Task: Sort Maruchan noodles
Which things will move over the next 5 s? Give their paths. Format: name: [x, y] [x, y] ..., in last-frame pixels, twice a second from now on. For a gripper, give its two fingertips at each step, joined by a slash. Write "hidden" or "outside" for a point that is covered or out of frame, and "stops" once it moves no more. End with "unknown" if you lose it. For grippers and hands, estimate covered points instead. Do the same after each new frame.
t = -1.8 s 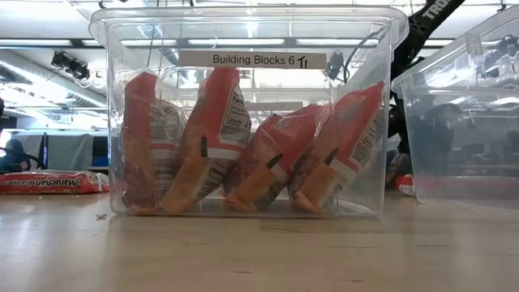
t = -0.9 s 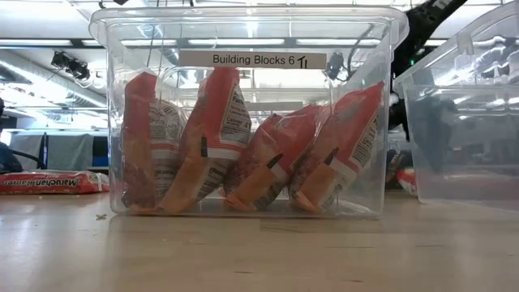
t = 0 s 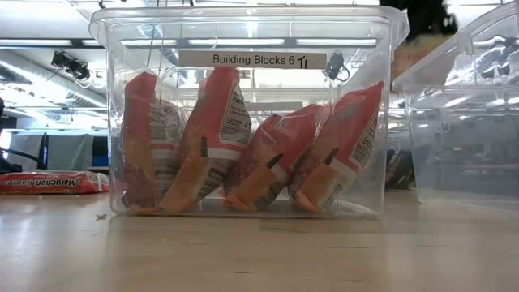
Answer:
plain clear plastic bin: [466, 118] [464, 117] [463, 116] [469, 114] [482, 111] [487, 114] [486, 115] [481, 118] [474, 123] stops
red Maruchan ramen packet: [434, 63] [469, 134] [496, 190] [501, 190] [513, 190] [508, 191] [507, 190] [502, 189] [496, 188] [508, 153] [516, 152]
robot's left gripper: outside [197, 9]/outside [194, 23]/[198, 14] [177, 32]/[179, 25] [172, 26]/[176, 17] [176, 21]/[180, 11] [176, 21]/[180, 11] [177, 20]/[182, 9] [178, 20]/[183, 8] stops
robot's right gripper: [412, 39]/[412, 39] outside outside outside outside outside outside outside outside outside outside

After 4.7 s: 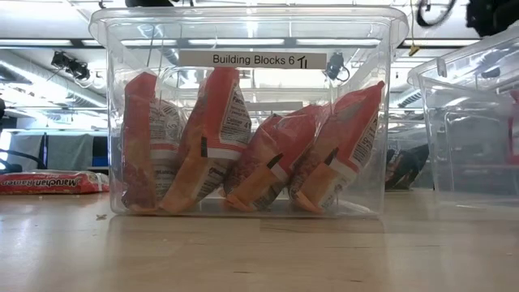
red Maruchan ramen packet: [516, 130] [516, 166] [517, 164] [517, 162] hidden [517, 171] [517, 166] [517, 164] stops
robot's left gripper: [180, 17]/[184, 6] [177, 21]/[179, 13] [176, 22]/[179, 13] [176, 22]/[179, 13] [176, 22]/[179, 11] [175, 22]/[179, 11] [175, 22]/[178, 11] [174, 20]/[176, 10] [170, 13]/[170, 0] [152, 73]/[156, 67] [159, 155]/[168, 156]
robot's right gripper: outside outside outside outside outside outside outside outside outside [381, 37]/[386, 40] outside/[313, 4]

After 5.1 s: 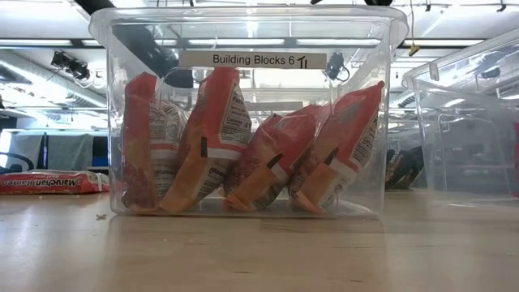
red and orange ramen packet: [150, 146] [150, 146] [150, 146] [150, 146] [145, 144] [136, 140] stops
robot's left gripper: [151, 164]/[160, 166] [173, 176]/[181, 176] [186, 155]/[195, 148] [156, 191]/[164, 186] [220, 162]/[219, 156] [175, 125]/[178, 122] [167, 101]/[172, 97] [165, 102]/[171, 98] [160, 105]/[166, 101] stops
robot's right gripper: outside/[313, 4] outside/[313, 4] [308, 5]/[312, 10] [308, 21]/[312, 25] [274, 85]/[278, 87] [250, 154]/[251, 155] [318, 163]/[319, 163] [249, 148]/[249, 148] [310, 164]/[311, 164] [288, 158]/[303, 160] [287, 182]/[310, 181]

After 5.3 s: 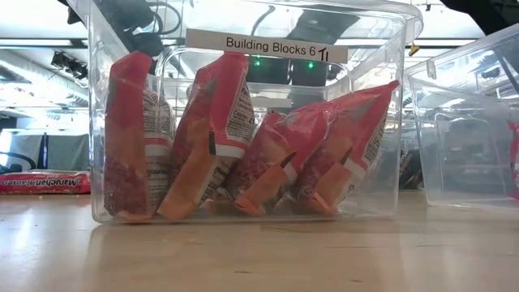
plain clear plastic bin: [468, 122] [468, 122] [468, 122] [468, 122] [465, 121] [463, 120] [462, 120] [461, 120] [458, 120] stops
red Maruchan ramen packet: hidden hidden [343, 43] [463, 25] [468, 97] [472, 154] [471, 169] [471, 180] [473, 182] [476, 183] [471, 127]
robot's left gripper: [158, 105]/[165, 101] [157, 106]/[164, 102] [161, 104]/[168, 100] [203, 64]/[208, 51] [217, 39]/[222, 21] [220, 30]/[224, 10] [192, 70]/[198, 51] [157, 93]/[164, 78] stops
robot's right gripper: [298, 180]/[303, 180] [288, 124]/[288, 124] [339, 18]/[340, 18] outside [517, 36]/[517, 37] [493, 127]/[494, 127] [473, 138]/[480, 144] [499, 130]/[505, 136] [483, 166]/[503, 176] [511, 183]/[514, 184] [495, 92]/[496, 92]

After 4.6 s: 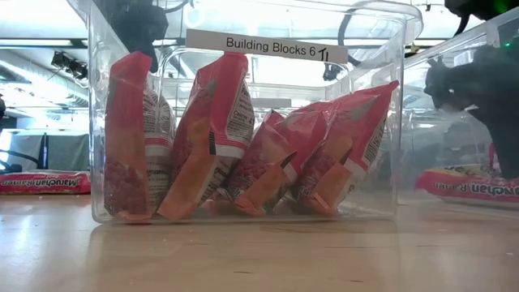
red Maruchan ramen packet: [476, 183] [470, 118] [470, 184] [470, 183] [471, 183] [472, 183] [473, 183] [473, 176] [468, 146] [467, 140] [464, 149]
robot's left gripper: [157, 93]/[163, 78] [157, 93]/[163, 78] [157, 93]/[163, 77] [162, 90]/[168, 73] [163, 90]/[168, 75] [162, 90]/[167, 73] [162, 90]/[167, 74] [163, 89]/[168, 73] [168, 84]/[174, 65] [165, 82]/[172, 60] [134, 58]/[140, 42]
robot's right gripper: [510, 179]/[511, 180] [491, 86]/[491, 87] [458, 109]/[459, 109] [498, 114]/[499, 115] [505, 139]/outside [492, 136]/[517, 151] [514, 183]/outside outside [485, 104]/[485, 104] [483, 150]/[483, 150] [466, 145]/[477, 162]

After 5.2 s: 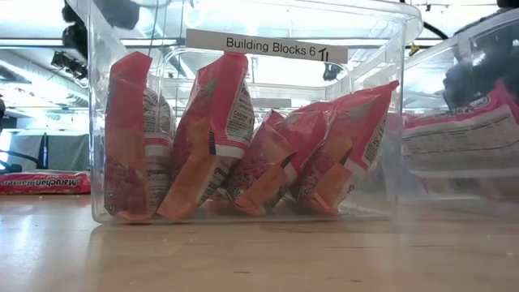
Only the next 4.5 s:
red Maruchan ramen packet: [461, 146] [464, 181] stops
robot's left gripper: [105, 77]/[112, 68] [87, 116]/[88, 115] [92, 132]/[86, 133] [79, 162]/[68, 163] [90, 173]/[74, 184] [82, 189]/[73, 200] [123, 133]/[123, 133] outside outside outside
robot's right gripper: [457, 123]/[468, 145] [461, 121]/[471, 139] [453, 69]/[462, 93] outside/[429, 1] outside outside outside outside outside outside

